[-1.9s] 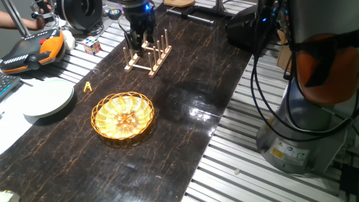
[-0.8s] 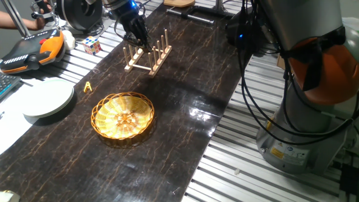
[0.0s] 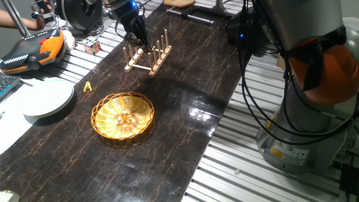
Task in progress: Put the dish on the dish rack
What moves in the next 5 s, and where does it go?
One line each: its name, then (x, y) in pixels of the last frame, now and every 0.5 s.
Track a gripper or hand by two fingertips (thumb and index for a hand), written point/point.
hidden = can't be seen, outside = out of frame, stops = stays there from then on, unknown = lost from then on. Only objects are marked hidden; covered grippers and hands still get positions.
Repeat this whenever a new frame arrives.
human hand: (42, 15)/(49, 8) (42, 15)/(49, 8) (37, 11)/(45, 4) outside outside outside (22, 5)/(29, 1) (24, 8)/(30, 3) (24, 9)/(30, 4) (24, 9)/(30, 4) outside
gripper: (148, 51)/(148, 51) (148, 51)/(148, 51) (148, 51)/(148, 51) (148, 51)/(148, 51) (139, 58)/(142, 55) (126, 71)/(134, 62) (122, 84)/(132, 72) (124, 96)/(134, 84) (126, 103)/(134, 93) (129, 99)/(132, 96) (129, 90)/(129, 89)

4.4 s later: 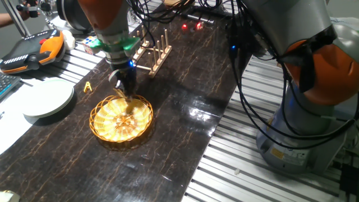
orange wicker basket dish: (121, 118) (124, 110) (127, 103) (130, 94) (131, 87) (130, 82) (129, 81) (132, 71) (136, 47) (139, 43) (137, 43)
human hand: (24, 9)/(30, 4) outside outside outside outside outside (15, 3)/(23, 0) (13, 2)/(20, 0) outside outside (13, 2)/(21, 0)
gripper: (129, 101)/(132, 97) (129, 91)/(130, 90) (130, 79)/(130, 78) (134, 66)/(134, 65) (136, 55)/(137, 55) (135, 54)/(136, 53) (135, 54)/(136, 53) (133, 42)/(134, 41) (138, 19)/(139, 18) (142, 14)/(143, 13) (142, 15)/(143, 14)

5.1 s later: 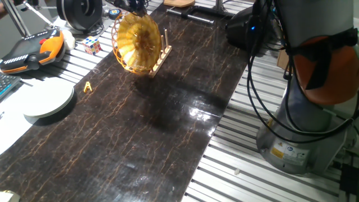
orange wicker basket dish: (137, 43) (139, 38) (141, 31) (144, 23) (144, 22) (143, 23) (143, 25) (143, 26) (142, 28) (140, 30) (138, 33)
gripper: (142, 15)/(143, 14) (142, 14)/(143, 14) outside outside outside outside outside outside (145, 1)/outside (142, 4)/(143, 3) (139, 8)/(139, 8)

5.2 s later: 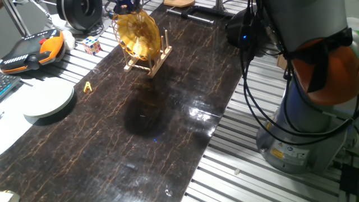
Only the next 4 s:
orange wicker basket dish: (137, 35) (136, 36) (136, 36) (136, 37) (135, 37) (134, 42) (132, 50) (131, 54) (131, 54)

